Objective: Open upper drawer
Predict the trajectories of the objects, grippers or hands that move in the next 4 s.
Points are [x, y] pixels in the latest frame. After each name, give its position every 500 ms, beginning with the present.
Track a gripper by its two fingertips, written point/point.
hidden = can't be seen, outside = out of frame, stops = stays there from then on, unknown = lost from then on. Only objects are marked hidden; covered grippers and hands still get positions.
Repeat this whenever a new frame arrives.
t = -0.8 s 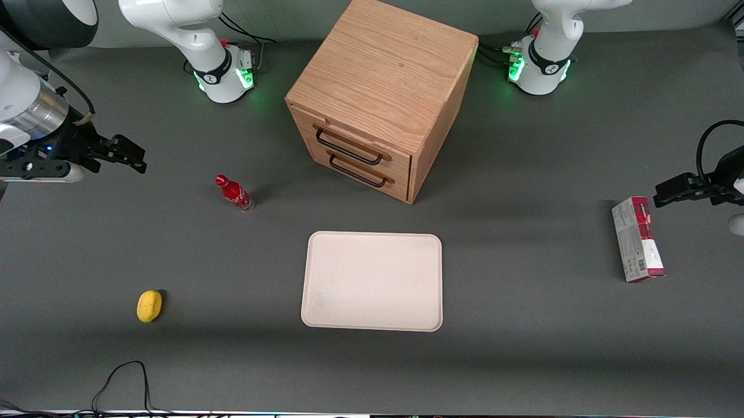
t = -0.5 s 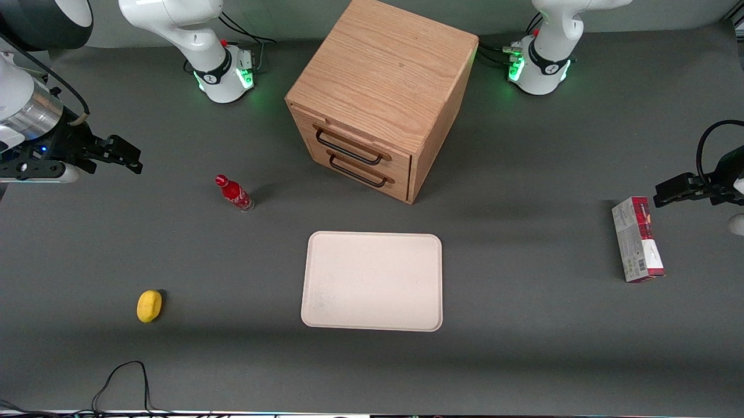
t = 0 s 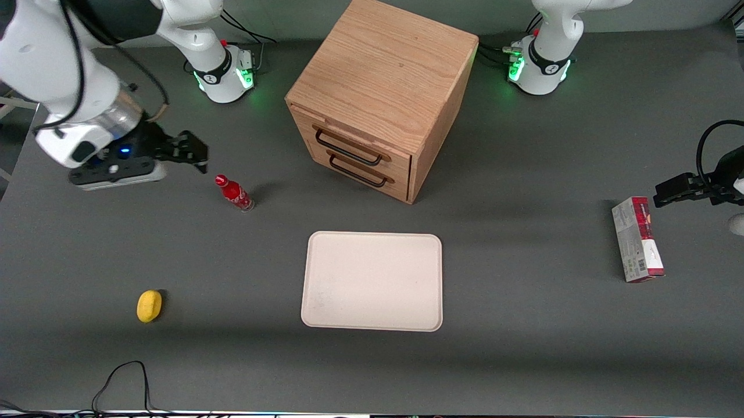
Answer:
wooden upper drawer with black handle: [366, 117] [360, 129] [360, 129] [360, 129] [360, 130] [351, 148] [338, 172] [329, 183] [325, 189]
gripper: [160, 177]/[205, 170] [270, 161]/[307, 134] [312, 162]/[333, 127] [323, 179]/[338, 143] [326, 191]/[340, 157] [318, 211]/[331, 178] [275, 256]/[291, 221] [267, 267]/[283, 231] [223, 266]/[250, 229]

